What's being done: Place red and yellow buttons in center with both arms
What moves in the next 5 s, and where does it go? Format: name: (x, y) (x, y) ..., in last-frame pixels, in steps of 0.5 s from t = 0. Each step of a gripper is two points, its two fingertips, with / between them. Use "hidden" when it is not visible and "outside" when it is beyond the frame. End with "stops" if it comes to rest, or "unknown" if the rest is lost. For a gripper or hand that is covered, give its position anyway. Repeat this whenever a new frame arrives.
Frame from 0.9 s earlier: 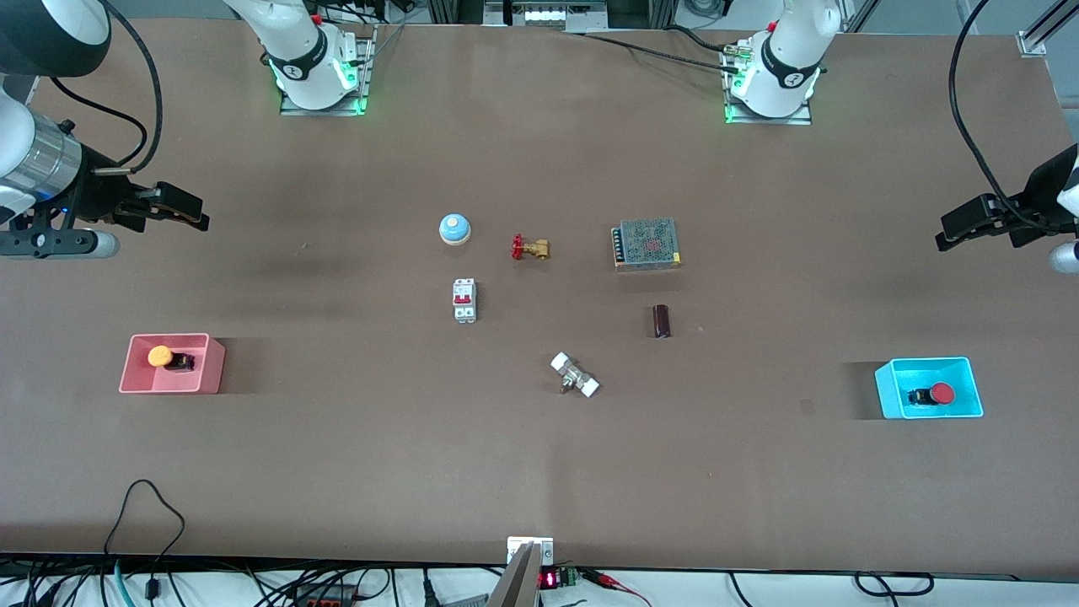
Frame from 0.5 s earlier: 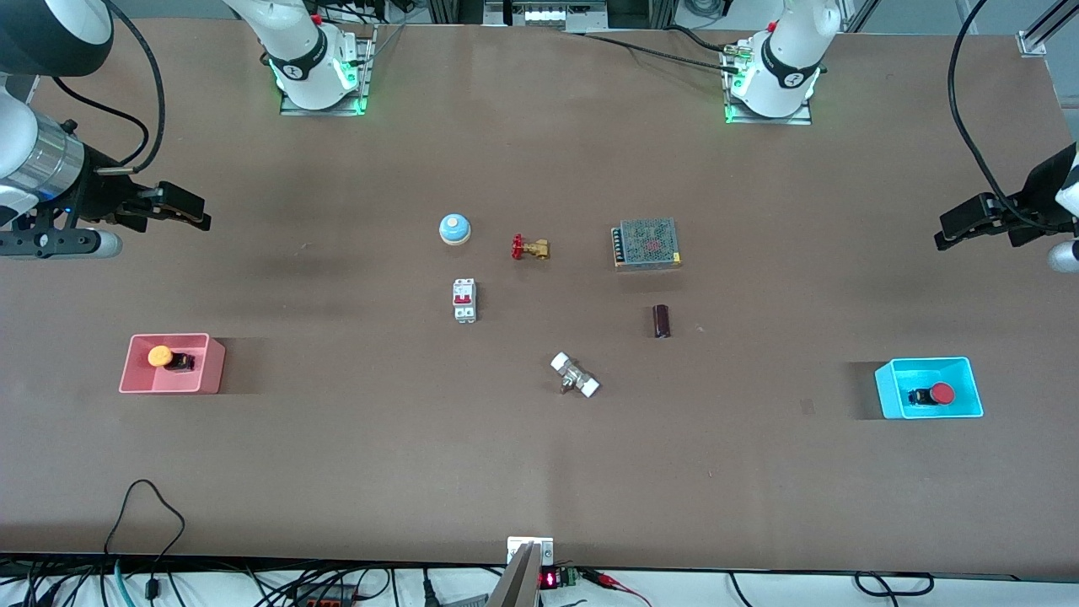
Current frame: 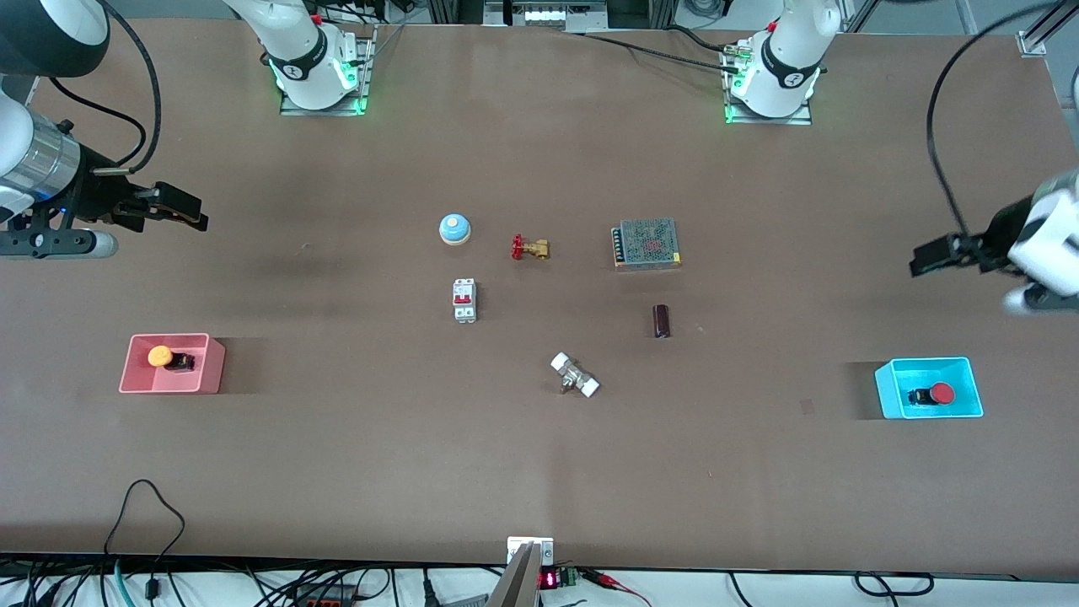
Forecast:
yellow push button: (170, 357) (170, 357) (170, 357) (170, 357) (170, 357) (170, 357) (170, 357) (170, 357) (170, 357) (164, 357) (169, 305)
robot's left gripper: (914, 269)/(977, 266) (900, 339)/(957, 334) (929, 363)/(978, 352) (923, 387)/(971, 380) (914, 387)/(962, 383) (915, 390)/(961, 387) (915, 393)/(960, 389) (916, 393)/(954, 390) (918, 393)/(946, 391) (918, 394)/(940, 393) (928, 400)/(949, 398)
robot's right gripper: (144, 226)/(202, 224) (113, 203)/(176, 200) (119, 243)/(181, 242) (91, 333)/(150, 326) (121, 357)/(174, 351) (129, 361)/(181, 353) (128, 365)/(179, 357) (134, 368)/(184, 360) (149, 368)/(178, 363) (146, 367)/(167, 362) (150, 316)/(174, 311)

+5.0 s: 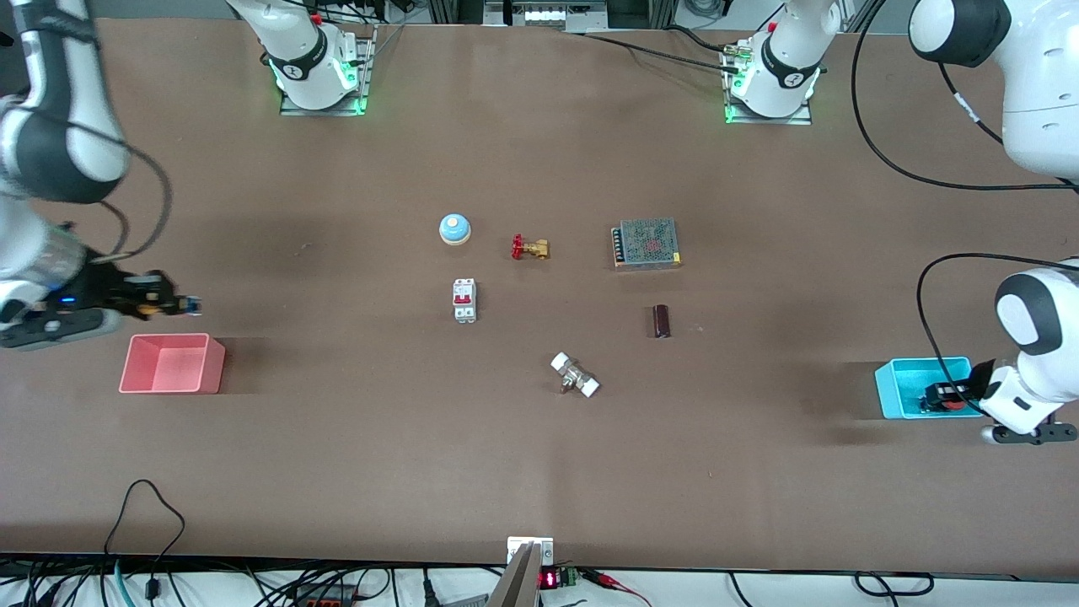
yellow push button: (169, 305) (268, 307) (345, 309) (355, 309) (366, 310) stops
red push button: (942, 401) (944, 374) (931, 349) (875, 332) (819, 315) (799, 309) stops
robot's left gripper: (928, 400)/(949, 398) (949, 388)/(970, 387) (907, 339)/(929, 339) (805, 313)/(825, 314) (789, 309)/(807, 309) (787, 316)/(820, 313) (837, 345)/(886, 341) (898, 315)/(957, 311) (932, 282)/(995, 277) (916, 279)/(978, 274) (936, 259)/(1001, 254)
robot's right gripper: (150, 316)/(174, 311) (287, 326)/(308, 324) (334, 319)/(354, 319) (350, 319)/(370, 319) (350, 319)/(378, 319) (330, 330)/(380, 332) (288, 314)/(341, 321) (156, 252)/(223, 256) (105, 211)/(173, 216) (91, 216)/(159, 221) (92, 216)/(160, 220)

